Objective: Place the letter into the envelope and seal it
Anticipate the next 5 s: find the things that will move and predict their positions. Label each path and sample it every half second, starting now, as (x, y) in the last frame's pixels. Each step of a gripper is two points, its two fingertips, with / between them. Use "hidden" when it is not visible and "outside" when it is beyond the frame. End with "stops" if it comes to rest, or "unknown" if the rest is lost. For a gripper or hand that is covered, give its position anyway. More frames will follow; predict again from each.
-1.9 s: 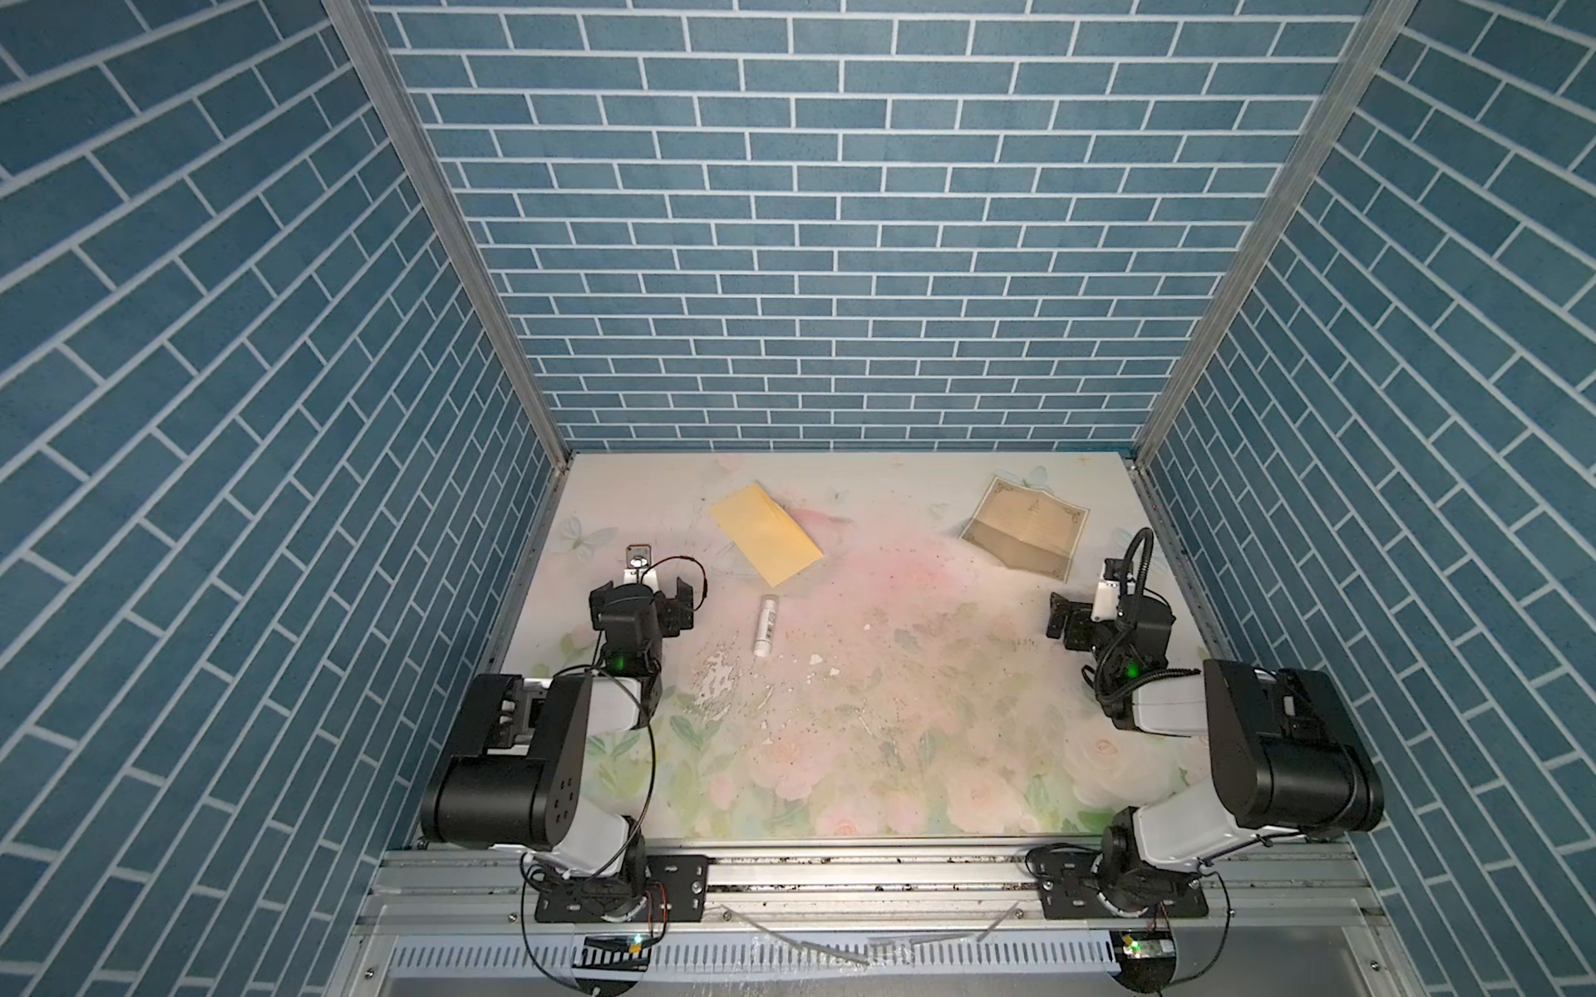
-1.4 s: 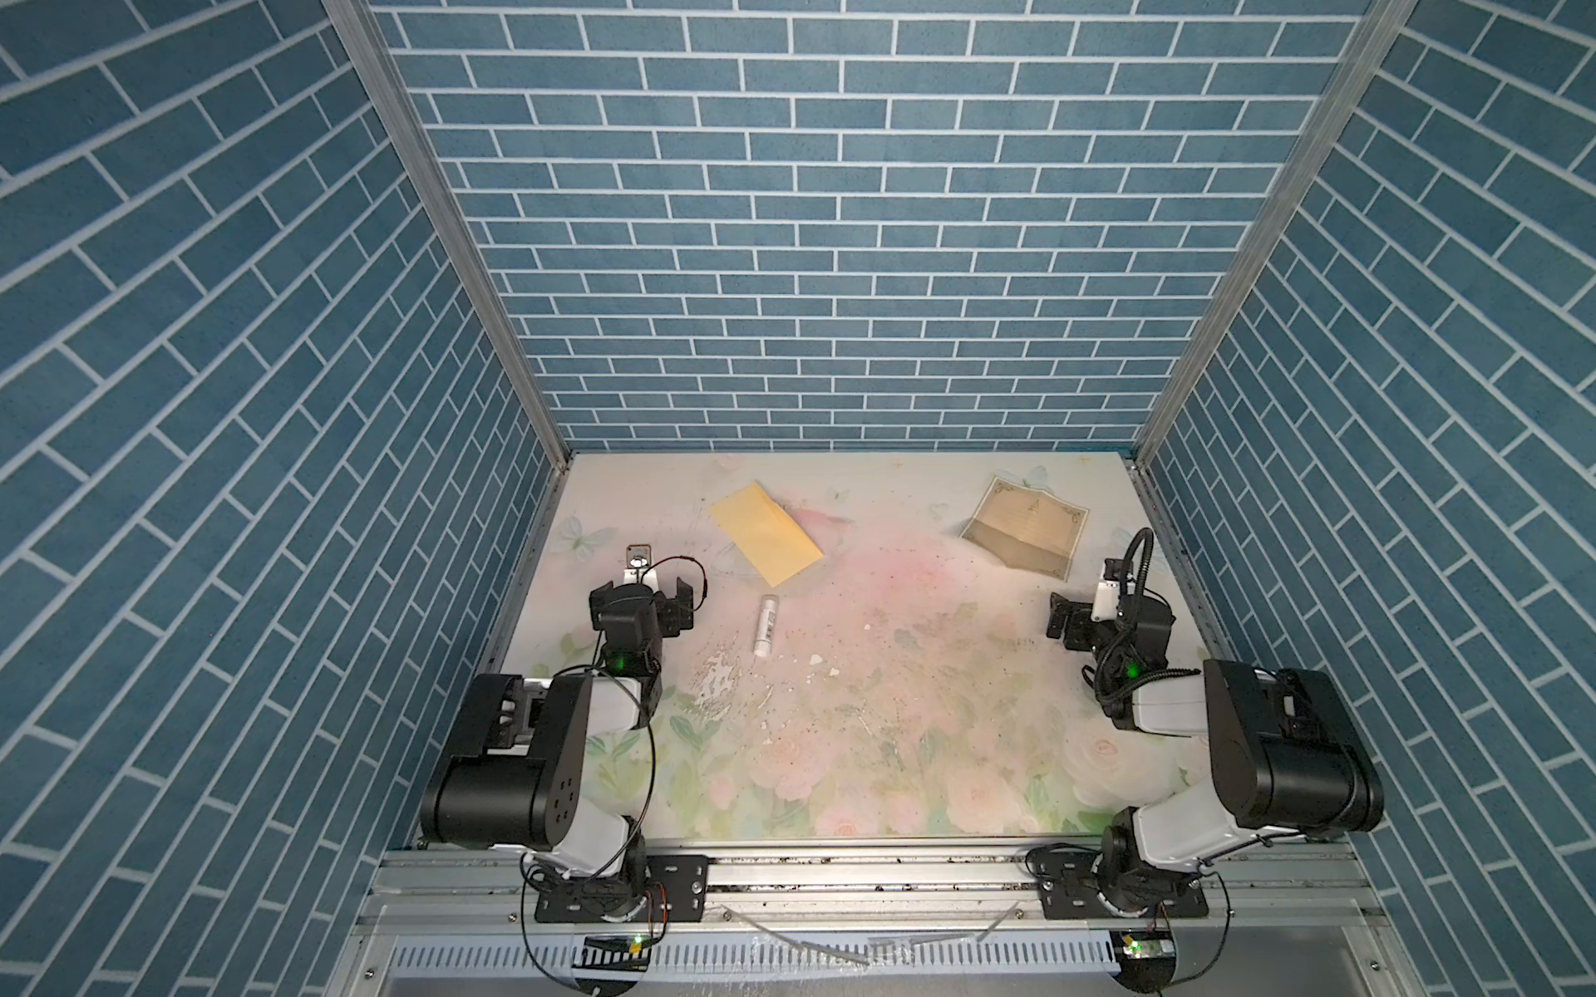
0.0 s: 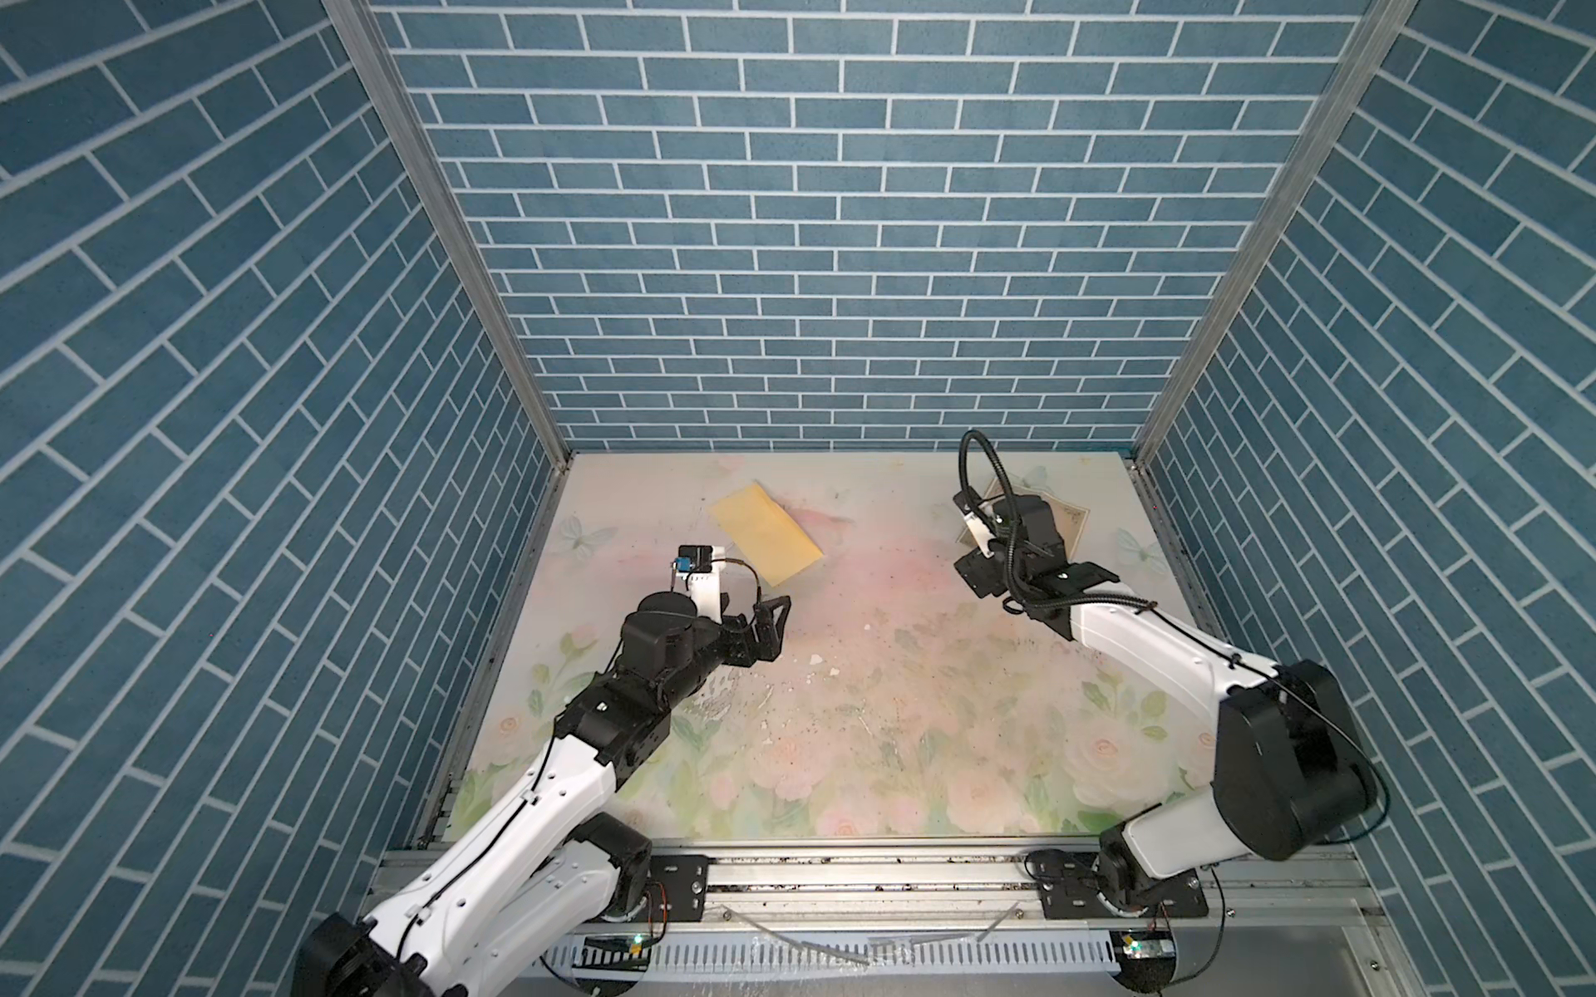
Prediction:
cream folded letter: (1025, 528) (1026, 528) (1027, 527) (1028, 526) (1023, 528) (1010, 524) (971, 519) (924, 576) (908, 610) (911, 627) (911, 629)
robot's left gripper: (730, 596)/(787, 600) (748, 605)/(802, 612) (746, 600)/(800, 607) (746, 600)/(799, 607) (745, 605)/(798, 611) (752, 589)/(807, 606) (787, 571)/(835, 612) (810, 572)/(849, 636) (831, 585)/(854, 658) (845, 607)/(854, 657) (851, 628)/(853, 637)
robot's right gripper: (972, 557)/(1022, 520) (986, 593)/(1017, 547) (997, 578)/(1014, 545) (1005, 558)/(1010, 549) (1005, 552)/(1006, 551) (1002, 505)/(1003, 504) (988, 515)/(989, 514) (959, 576)/(959, 575) (947, 610)/(947, 609) stops

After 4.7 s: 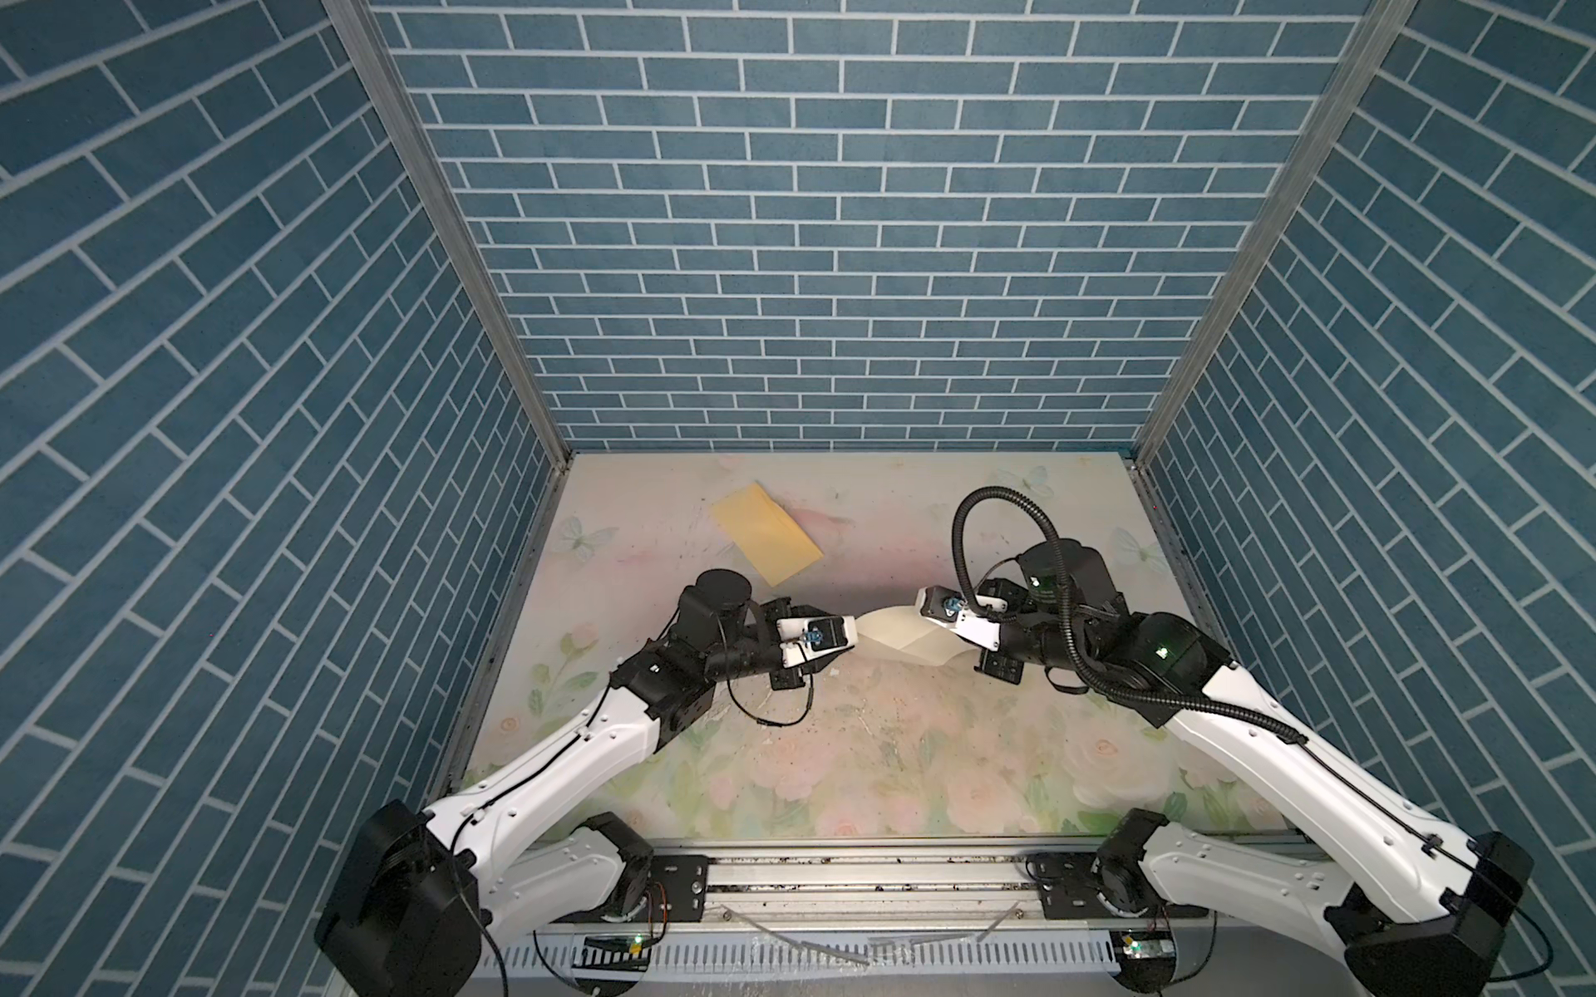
cream folded letter: (913, 633) (910, 626) (903, 603) (894, 613) (886, 623) (878, 633) (892, 659) stops
robot's right gripper: (941, 623)/(941, 622) (940, 617)/(940, 615) (948, 605)/(969, 565) (942, 626)/(968, 571) (888, 653)/(898, 604) (874, 656)/(877, 626) (877, 646)/(877, 644) (883, 640)/(883, 639) (881, 645)/(882, 644) (879, 649)/(879, 648) (879, 644)/(881, 633)

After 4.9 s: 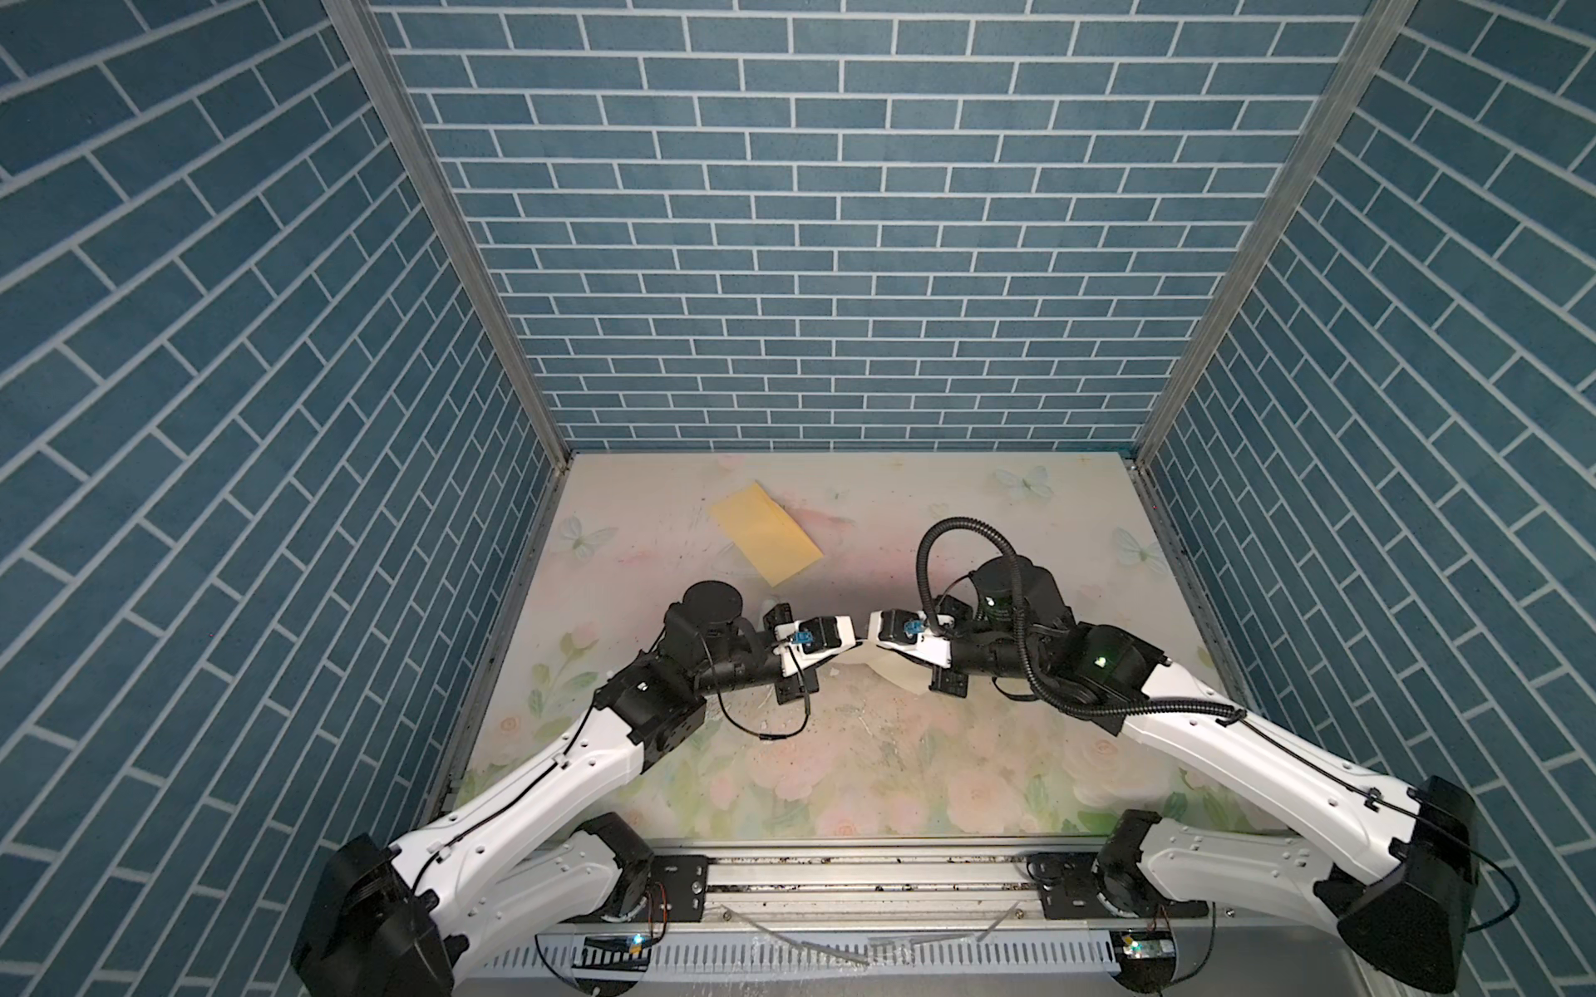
cream folded letter: (888, 658) (889, 651) (891, 643) (893, 636) (893, 634) (893, 632) (887, 632) (876, 646) (867, 679) stops
robot's left gripper: (860, 642)/(861, 643) (856, 637)/(856, 639) (855, 637)/(856, 638) (855, 636)/(856, 637) (854, 634)/(855, 635) (852, 632)/(852, 633) (851, 627)/(854, 638) (828, 597)/(847, 649) (860, 616)/(871, 666) (870, 629)/(877, 676) (873, 640)/(876, 669)
robot's right gripper: (879, 647)/(879, 642) (895, 637)/(899, 624) (902, 630)/(905, 622) (916, 627)/(917, 626) (927, 627)/(928, 626) (936, 634)/(939, 627) (936, 633)/(936, 632) (939, 630)/(940, 629) (922, 647)/(922, 646) (903, 651)/(903, 650) (899, 662)/(899, 661)

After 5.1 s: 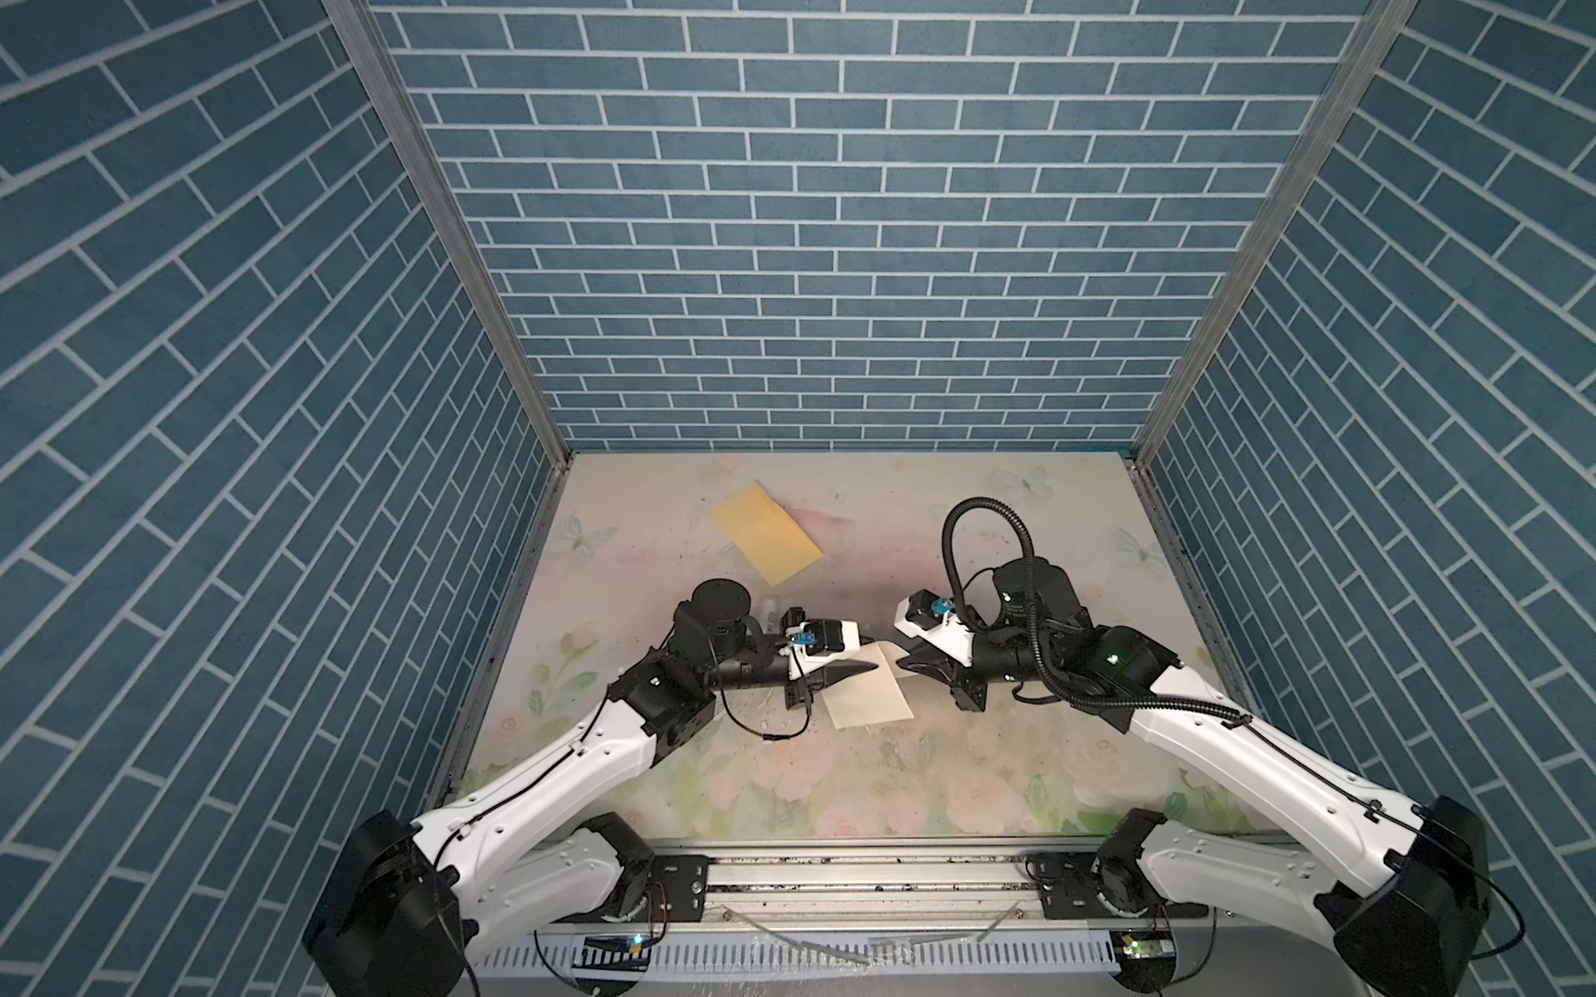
robot's right gripper: (898, 664)/(899, 663) (896, 668)/(897, 667) (899, 667)/(900, 659) (928, 671)/(938, 629) (891, 680)/(895, 645) (884, 664)/(884, 660) (890, 655)/(890, 654) (896, 658)/(896, 657) (900, 657)/(900, 656) (905, 655)/(905, 654) (913, 653)/(913, 652)

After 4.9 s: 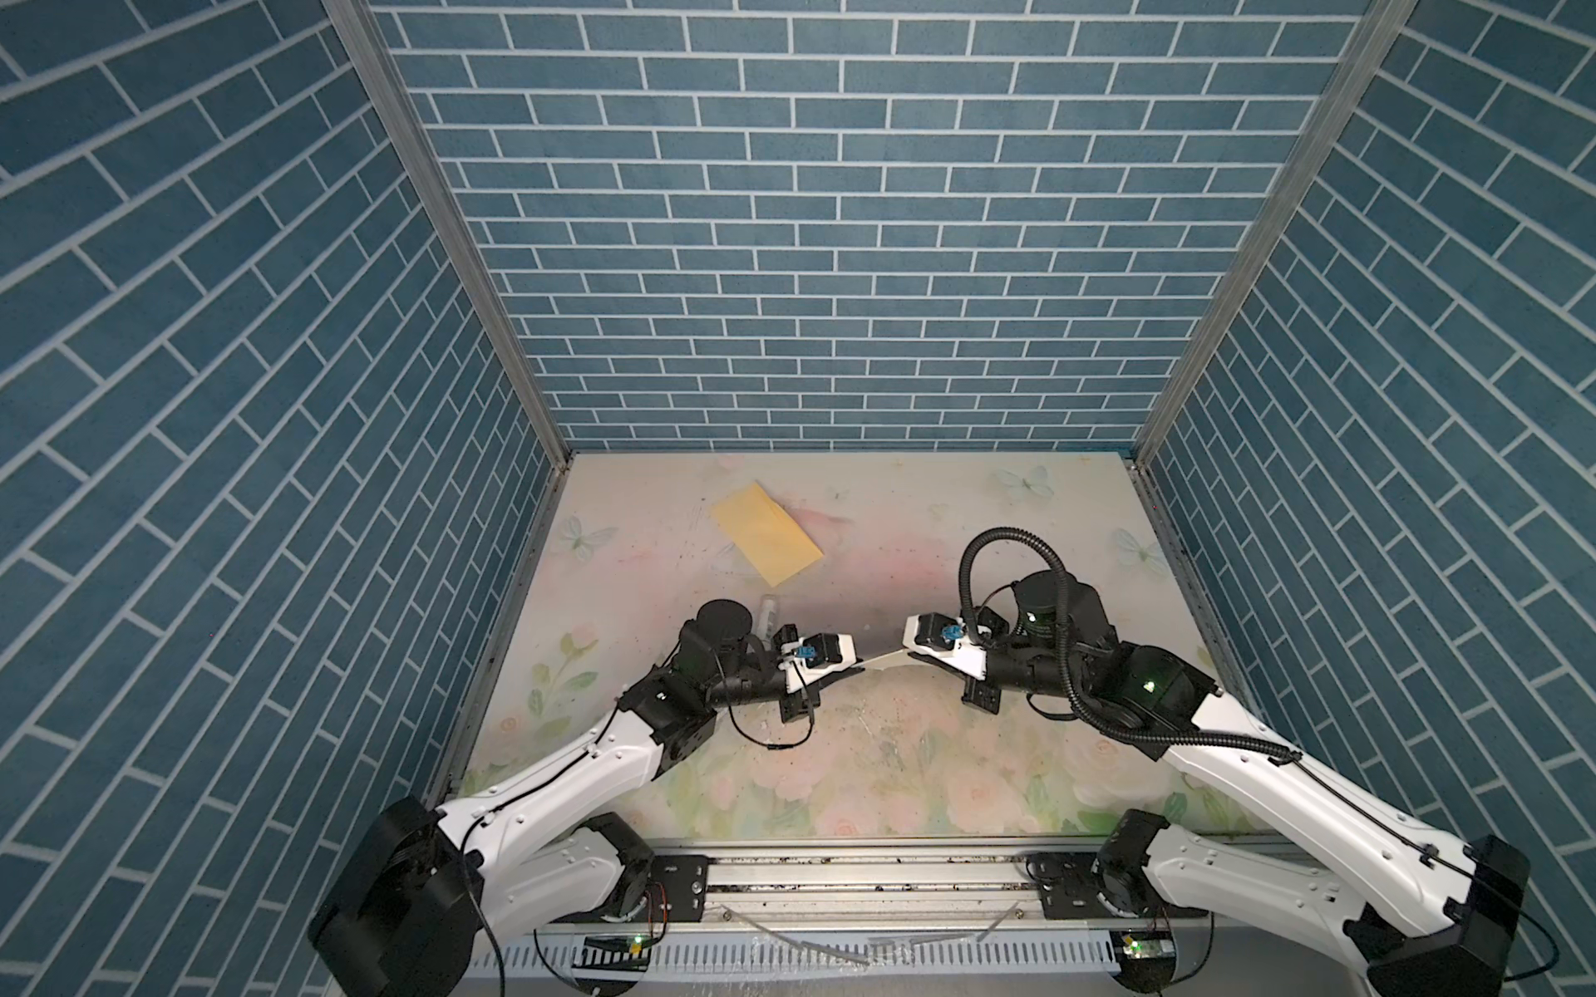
cream folded letter: (883, 661) (883, 663) (883, 663) (882, 664) (878, 667) (872, 650) (818, 626) (753, 601) (712, 587) stops
robot's left gripper: (861, 662)/(863, 669) (858, 661)/(860, 670) (855, 664)/(855, 665) (854, 657)/(858, 676) (864, 657)/(867, 671) (858, 649)/(859, 651) (785, 596)/(786, 596) (718, 585)/(719, 585) (702, 590)/(703, 590) stops
robot's right gripper: (912, 653)/(912, 651) (915, 654)/(916, 652) (920, 652)/(921, 651) (915, 657)/(915, 656) (900, 665)/(901, 663) (895, 661)/(897, 651) (865, 634)/(885, 582) (859, 548)/(899, 514) (835, 510)/(876, 488) (812, 510)/(845, 499) (787, 519)/(816, 507)

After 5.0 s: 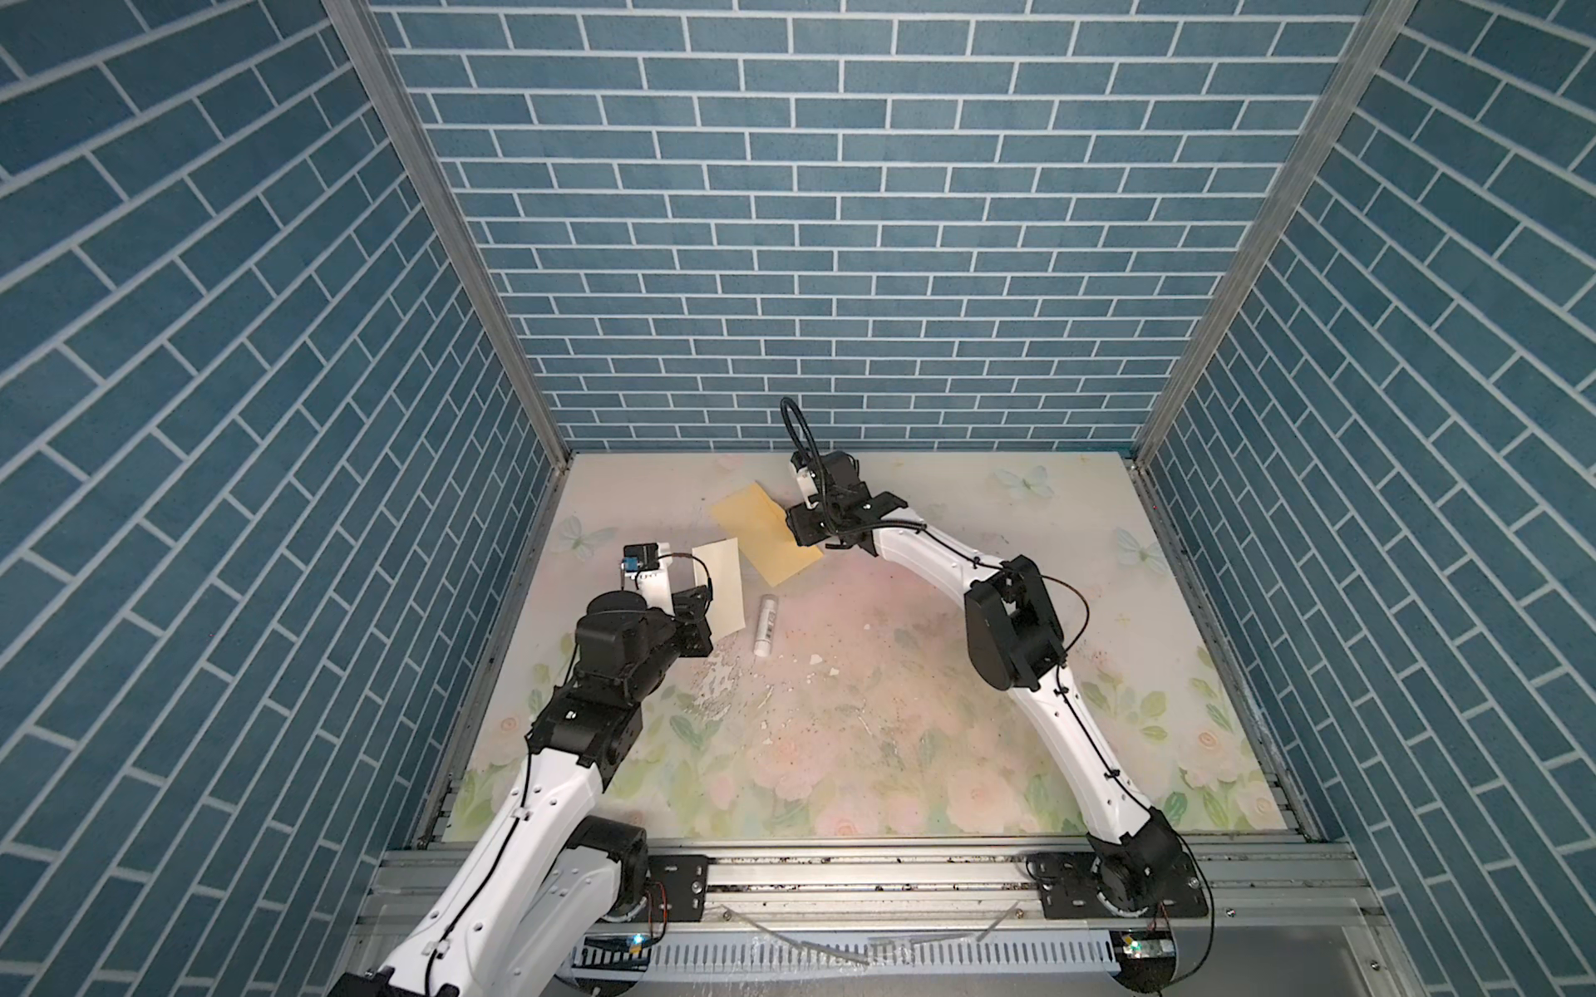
cream folded letter: (716, 588) (720, 588) (723, 588) (729, 583) (737, 579) (750, 583) (764, 587) (787, 583) (815, 576) (835, 561) (840, 558)
yellow envelope: (768, 533) (775, 530) (783, 526) (829, 525) (869, 535) (884, 567) (898, 600) (904, 613) stops
robot's left gripper: (705, 590)/(707, 590) (709, 589)/(710, 589) (711, 589)/(712, 589) (715, 588)/(716, 588) (721, 577)/(722, 577) (730, 580)/(731, 580) (744, 584)/(745, 584) (773, 590)/(773, 590) (797, 575)/(797, 575) (814, 559)/(814, 559) (820, 556)/(821, 556)
robot's right gripper: (787, 521)/(815, 508) (804, 527)/(810, 524) (820, 523)/(821, 523) (870, 496)/(871, 496) (913, 548)/(914, 547) (932, 603)/(933, 603) (935, 622)/(936, 622) (939, 622)/(958, 625) (922, 586)/(958, 583) (878, 578)/(901, 572) (856, 565)/(871, 560)

